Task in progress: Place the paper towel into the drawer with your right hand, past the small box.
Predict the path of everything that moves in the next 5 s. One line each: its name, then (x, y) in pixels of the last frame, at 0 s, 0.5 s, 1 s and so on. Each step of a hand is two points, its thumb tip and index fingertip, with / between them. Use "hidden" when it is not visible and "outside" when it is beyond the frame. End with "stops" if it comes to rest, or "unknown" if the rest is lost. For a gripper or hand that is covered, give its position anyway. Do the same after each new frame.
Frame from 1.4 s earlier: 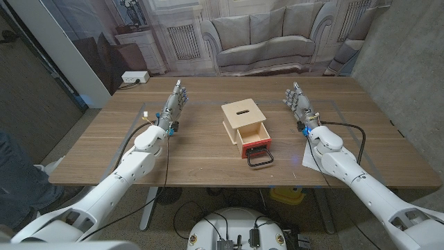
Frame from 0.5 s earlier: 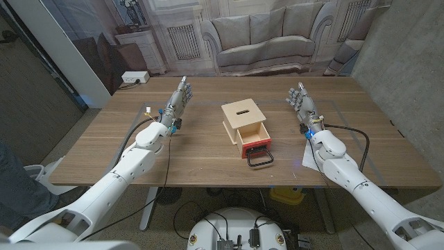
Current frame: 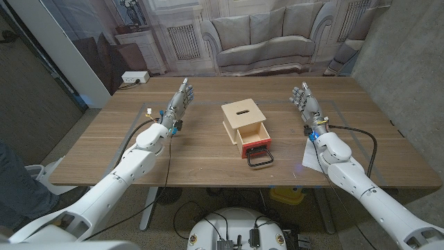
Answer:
left robot hand: (187, 78)/(191, 86) (187, 79)/(192, 87) (188, 80)/(193, 87) (189, 81)/(193, 87) (191, 81)/(195, 87) (193, 81)/(197, 87) (196, 81)/(199, 87) stops
right robot hand: (304, 83)/(295, 88) (307, 84)/(298, 89) (310, 86)/(301, 91) (314, 89)/(305, 93) (318, 91)/(308, 96) (323, 94)/(313, 98) (327, 97)/(317, 100) (330, 100)/(319, 102) (332, 103)/(321, 103) (331, 106)/(321, 106) (327, 110)/(320, 110)

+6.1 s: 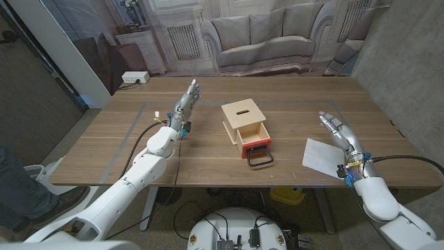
right robot hand: (321, 117)/(320, 112) (317, 120)/(319, 114) (315, 123)/(318, 117) (313, 127)/(318, 121) (311, 131)/(318, 123) (310, 134)/(318, 125) (309, 137)/(319, 127) (308, 139)/(320, 128) (307, 142)/(318, 130) (306, 144)/(318, 132) (307, 147)/(318, 135)

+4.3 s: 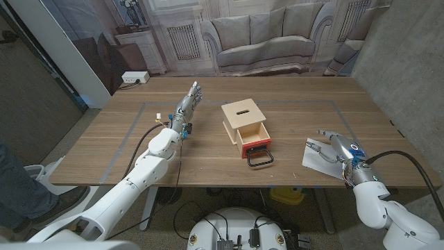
right robot hand: (306, 143)/(318, 131) (307, 146)/(318, 134) (307, 149)/(318, 137) (308, 151)/(318, 140) (308, 153)/(318, 141) (308, 154)/(318, 142) (309, 156)/(320, 144) (313, 159)/(322, 147) (317, 158)/(322, 147) (318, 155)/(321, 147) (320, 152)/(320, 147)

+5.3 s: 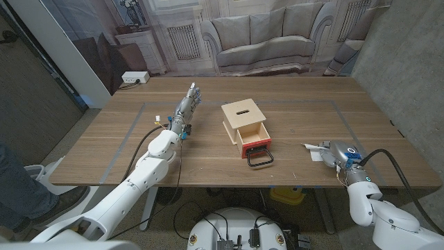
white paper towel: (322, 153) (321, 152) (318, 147) (316, 143) (311, 140) (306, 136) (298, 133) (290, 131) (282, 129) (273, 128) (265, 127)
left robot hand: (194, 83)/(198, 88) (193, 83)/(198, 88) (192, 81)/(196, 86) (192, 79)/(196, 85) (193, 78)/(197, 84) (194, 77)/(198, 83) (193, 77)/(198, 83) (192, 78)/(197, 83) (189, 77)/(194, 83) (186, 78)/(192, 84) (184, 79)/(189, 85)
right robot hand: (321, 151)/(320, 147) (319, 149)/(318, 145) (317, 145)/(316, 141) (316, 140)/(313, 136) (313, 137)/(310, 133) (309, 134)/(306, 129) (302, 132)/(298, 127) (295, 130)/(291, 125) (288, 128)/(283, 124) (280, 127)/(276, 122) (273, 126)/(268, 121)

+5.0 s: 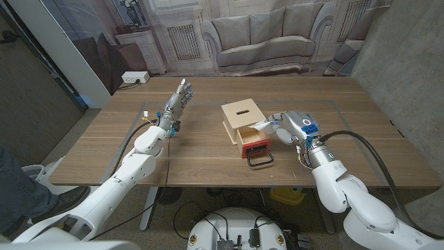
white paper towel: (266, 127) (261, 127) (255, 127) (251, 130) (250, 131) (250, 132) (250, 134) stops
right robot hand: (273, 126)/(268, 121) (267, 125)/(262, 120) (261, 125)/(256, 121) (256, 127)/(251, 124) (255, 128)/(250, 125) (256, 129)/(251, 126) (256, 132)/(253, 129) (255, 134)/(252, 130) (254, 135)/(251, 131) (252, 137)/(250, 131) (250, 138)/(248, 132)

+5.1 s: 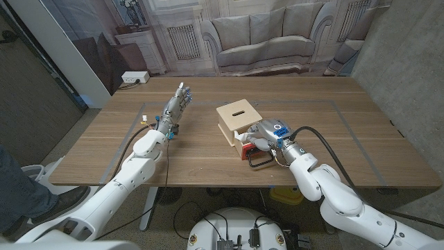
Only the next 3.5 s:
right robot hand: (249, 139)/(248, 132) (246, 139)/(246, 130) (242, 139)/(244, 128) (239, 137)/(243, 126) (237, 134)/(242, 122) (236, 130)/(240, 117) (235, 127)/(239, 113) (234, 124)/(238, 109)

